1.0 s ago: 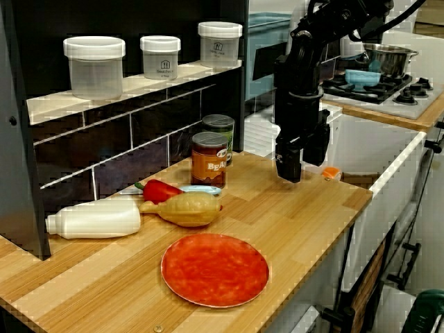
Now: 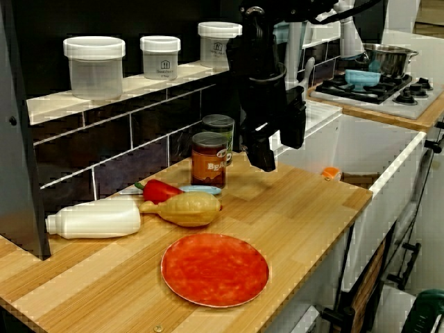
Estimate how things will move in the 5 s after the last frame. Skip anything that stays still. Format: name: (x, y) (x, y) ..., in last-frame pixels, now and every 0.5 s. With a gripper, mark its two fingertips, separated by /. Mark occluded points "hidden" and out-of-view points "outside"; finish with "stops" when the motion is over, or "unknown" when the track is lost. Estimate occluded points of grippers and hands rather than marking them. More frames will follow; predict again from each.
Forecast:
orange beans can: (209, 160) (209, 160) (209, 160) (209, 160) (209, 160) (209, 160) (209, 160) (209, 160) (207, 160) (204, 160) (200, 159)
black robot gripper: (268, 170)/(296, 148) (259, 164)/(287, 143) (250, 157)/(277, 139) (242, 164)/(268, 143) (235, 169)/(262, 147) (230, 172)/(258, 151) (225, 174)/(255, 156) (225, 179)/(255, 161) (218, 177)/(248, 158) (209, 173)/(240, 154) (202, 172)/(233, 153)

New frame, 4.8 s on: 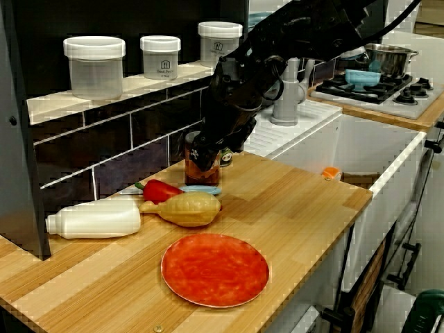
orange beans can: (202, 160) (197, 159) (192, 158) (189, 158) (184, 157) stops
black robot gripper: (204, 171)/(235, 152) (199, 173)/(229, 154) (194, 176)/(223, 155) (190, 179)/(219, 159) (186, 176)/(214, 155) (186, 175)/(214, 153) (190, 174)/(218, 153) (194, 174)/(222, 152) (201, 173)/(229, 150) (212, 169)/(241, 146) (222, 165)/(253, 142)

